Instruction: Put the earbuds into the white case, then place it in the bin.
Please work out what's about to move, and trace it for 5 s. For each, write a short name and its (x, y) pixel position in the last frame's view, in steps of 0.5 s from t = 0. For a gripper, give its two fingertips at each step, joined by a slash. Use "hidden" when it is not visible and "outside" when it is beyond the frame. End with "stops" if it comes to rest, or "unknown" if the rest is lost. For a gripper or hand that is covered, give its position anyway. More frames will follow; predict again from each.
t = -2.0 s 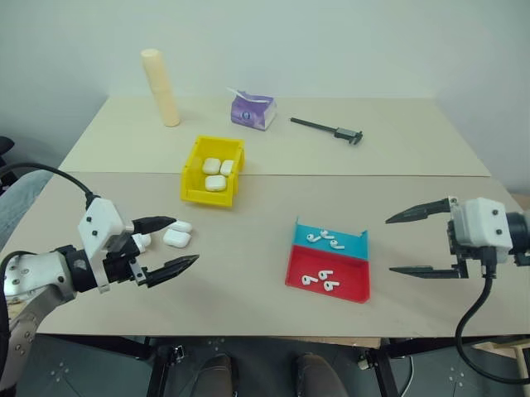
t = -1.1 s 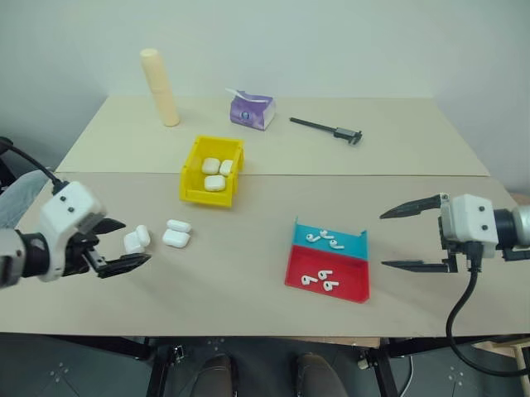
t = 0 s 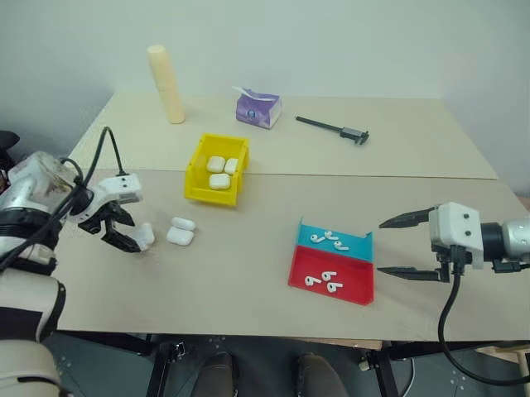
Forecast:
white earbud charging case: (138, 239) (142, 236) (142, 235) (142, 236) (142, 237) (174, 231) (215, 224) (242, 258) (243, 258) (237, 261) (236, 264)
left gripper: (134, 225)/(141, 251) (146, 222)/(153, 253) (144, 222)/(150, 251) (143, 223)/(149, 253) (143, 226)/(147, 254) (179, 220)/(183, 249) (224, 212)/(227, 242) (254, 246)/(251, 280) (256, 246)/(252, 280) (249, 248)/(246, 281) (246, 250)/(245, 283)
right gripper: (378, 227)/(377, 269) (379, 229)/(376, 270) (380, 228)/(376, 269) (382, 229)/(378, 270) (383, 229)/(378, 270) (384, 220)/(380, 263) (386, 209)/(382, 254) (358, 223)/(365, 270) (344, 238)/(354, 283) (328, 259)/(340, 292) (329, 272)/(337, 294)

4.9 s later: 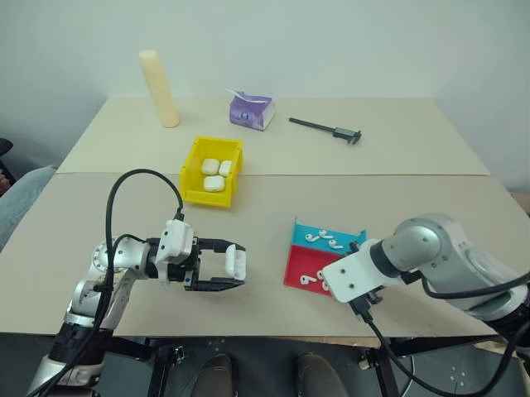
white earbud charging case: (235, 263) (237, 266) (236, 269) (237, 270) (236, 271) (235, 272) (237, 271) (248, 267) (272, 235) (276, 227) (276, 228)
white earbud: (330, 285) hidden hidden hidden hidden hidden hidden (320, 175) (321, 166) (301, 192) (288, 213)
left gripper: (246, 250)/(245, 283) (247, 252)/(247, 285) (246, 255)/(246, 288) (246, 256)/(246, 290) (246, 257)/(245, 290) (245, 259)/(244, 291) (246, 258)/(246, 290) (264, 253)/(256, 292) (291, 221)/(280, 263) (293, 211)/(286, 256) (292, 211)/(285, 256)
right gripper: (329, 271)/(338, 294) (329, 276)/(335, 294) (329, 279)/(333, 292) (329, 280)/(333, 292) (328, 281)/(332, 291) (327, 282)/(331, 290) (324, 275)/(328, 284) (318, 189)/(317, 203) (319, 153)/(314, 171) (299, 181)/(294, 198) (287, 199)/(282, 221)

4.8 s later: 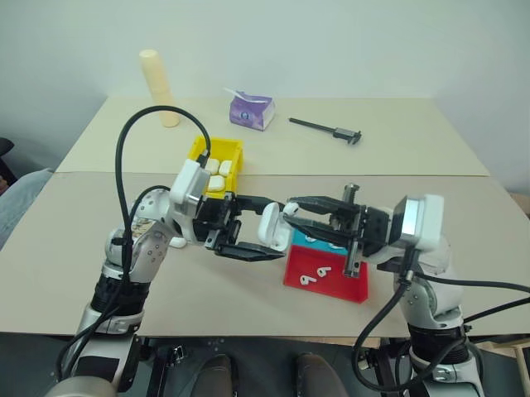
white earbud charging case: (275, 227) (276, 228) (277, 229) (261, 241) (235, 257) (235, 259) (235, 259) (235, 258) (234, 258) (234, 258) (247, 246)
white earbud: (289, 210) (288, 217) (286, 222) (266, 233) (240, 250) (240, 252) (240, 252) (239, 251) (239, 251) (239, 252) (252, 239)
white earbud: hidden hidden (326, 235) (326, 235) (326, 235) (326, 235) (326, 235) (326, 235) (326, 235) (326, 235) (328, 203)
left gripper: (291, 210)/(285, 256) (293, 211)/(285, 256) (294, 213)/(286, 257) (275, 226)/(268, 265) (246, 244)/(242, 278) (245, 245)/(244, 279) (245, 245)/(245, 279) (244, 244)/(245, 278) (243, 244)/(244, 278) (243, 245)/(244, 278) (257, 232)/(258, 267)
right gripper: (287, 199)/(282, 216) (287, 199)/(281, 228) (287, 201)/(279, 239) (302, 205)/(297, 242) (327, 207)/(329, 236) (325, 215)/(329, 238) (322, 222)/(324, 240) (323, 226)/(325, 239) (323, 229)/(325, 239) (323, 230)/(325, 238) (327, 198)/(325, 208)

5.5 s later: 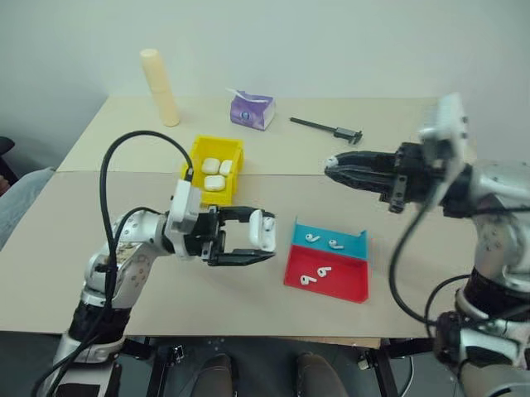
white earbud charging case: (263, 231) (281, 215) (285, 213) (285, 215) (287, 218) (293, 219) (296, 217) (296, 215) (289, 202) (225, 131) (211, 136)
white earbud: (268, 223) (287, 208) (291, 206) (291, 208) (293, 211) (296, 213) hidden hidden hidden hidden hidden
white earbud: (331, 163) (315, 192) (295, 215) (292, 222) (293, 226) (299, 227) (302, 227) hidden hidden hidden hidden
left gripper: (275, 216)/(276, 254) (294, 199)/(295, 238) (298, 198)/(298, 237) (298, 201)/(297, 240) (299, 203)/(298, 241) (302, 205)/(305, 239) (304, 203)/(308, 237) (302, 202)/(305, 235) (291, 187)/(299, 220) (217, 122)/(238, 143) (203, 127)/(227, 149)
right gripper: (332, 158)/(325, 170) (318, 186)/(308, 200) (299, 208)/(289, 224) (294, 214)/(285, 233) (295, 200)/(288, 216) (287, 189)/(286, 194) (279, 206)/(278, 210) (290, 205)/(289, 208) (301, 196)/(300, 199) (322, 193)/(322, 195) (340, 202)/(339, 205)

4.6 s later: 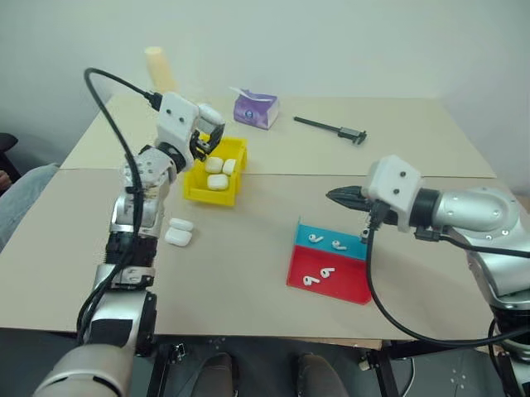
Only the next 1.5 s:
white earbud charging case: (210, 116) (211, 141) (211, 166) (211, 176)
left gripper: (201, 108)/(224, 126) (204, 132)/(228, 154) (207, 156)/(232, 183) (201, 179)/(224, 212)
right gripper: (326, 194)/(325, 196) (343, 205)/(342, 207) (360, 216)/(359, 218) (383, 227)/(382, 229)

